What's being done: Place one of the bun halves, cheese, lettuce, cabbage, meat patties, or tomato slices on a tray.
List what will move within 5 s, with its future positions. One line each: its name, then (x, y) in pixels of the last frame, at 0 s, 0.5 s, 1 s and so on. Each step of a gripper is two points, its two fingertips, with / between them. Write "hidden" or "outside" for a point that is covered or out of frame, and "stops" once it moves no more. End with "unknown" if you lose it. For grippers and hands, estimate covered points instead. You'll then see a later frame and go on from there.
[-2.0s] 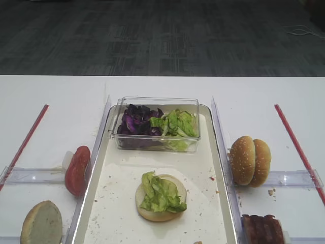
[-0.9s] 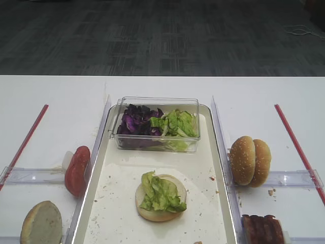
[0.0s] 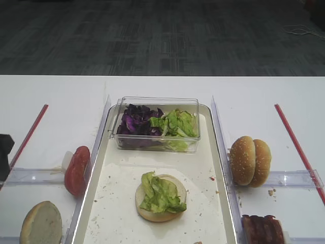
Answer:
red tomato slices: (80, 170) (80, 170) (80, 170) (80, 170) (80, 170) (80, 170) (80, 170) (80, 171) (80, 171) (80, 172) (91, 168)
robot's left gripper: outside outside/(21, 139) (29, 140)/(61, 143) (63, 145)/(94, 147) (71, 156)/(101, 156) (76, 154)/(105, 155) (78, 157)/(106, 157) (82, 163)/(111, 163) (80, 169)/(103, 170) (78, 168)/(85, 169) (79, 159)/(83, 159)

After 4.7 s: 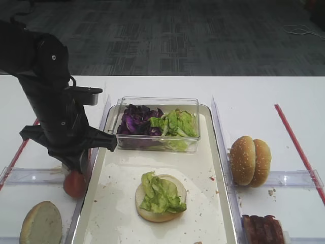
red tomato slices: (80, 172) (97, 165) (115, 159) (156, 162) (157, 180) (160, 190) (157, 194) stops
robot's left gripper: (79, 168)/(83, 169) (77, 149)/(80, 149) (114, 155)/(117, 155) (156, 153)/(159, 153) (158, 179)/(160, 179) (160, 187)/(162, 187) (150, 188)/(170, 185) (148, 188)/(170, 185) (146, 187)/(168, 184) (140, 185)/(162, 181) (142, 173)/(164, 169)

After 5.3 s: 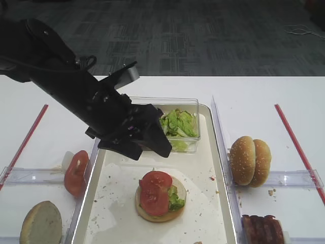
robot's left gripper: (144, 156)/(166, 153) (143, 129)/(166, 125) (141, 122)/(164, 118) (87, 135)/(113, 139) (54, 137)/(82, 145) (35, 133)/(65, 138) outside/(15, 130) outside/(5, 129) outside/(3, 126) outside outside

